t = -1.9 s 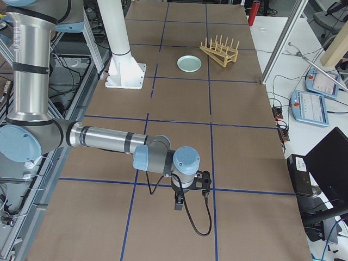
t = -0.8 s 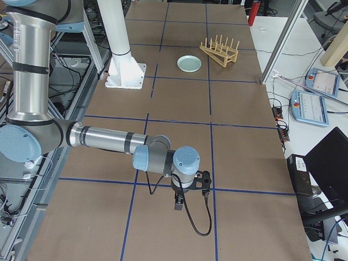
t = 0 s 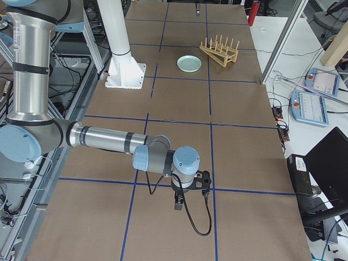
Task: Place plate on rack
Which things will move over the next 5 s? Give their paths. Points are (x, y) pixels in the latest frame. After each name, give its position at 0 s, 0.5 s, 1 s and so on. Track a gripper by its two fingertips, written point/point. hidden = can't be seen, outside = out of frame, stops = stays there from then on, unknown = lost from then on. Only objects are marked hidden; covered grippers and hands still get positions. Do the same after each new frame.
pale green plate: (189, 64) (189, 64) (189, 64) (189, 64) (189, 64) (189, 64) (189, 64) (193, 62) (203, 53) (216, 39) (229, 26)
right gripper: (198, 16)/(198, 14) (199, 33)/(199, 31) (200, 51)/(199, 48) (201, 65)/(200, 62) (201, 71)/(200, 68) (200, 72)/(198, 69) (199, 71)/(198, 69) (197, 68)/(197, 67) (206, 55)/(205, 54) (219, 36)/(219, 36) (233, 17)/(232, 17)

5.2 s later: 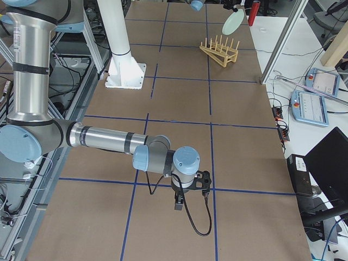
pale green plate: (233, 22) (233, 26) (233, 31) (232, 35) (231, 38) (231, 42) stops
right gripper: (237, 10)/(236, 11) (237, 15)/(236, 16) (237, 19)/(235, 20) (235, 24)/(234, 25) (234, 27)/(233, 29) (234, 29)/(231, 32) outside outside outside outside outside

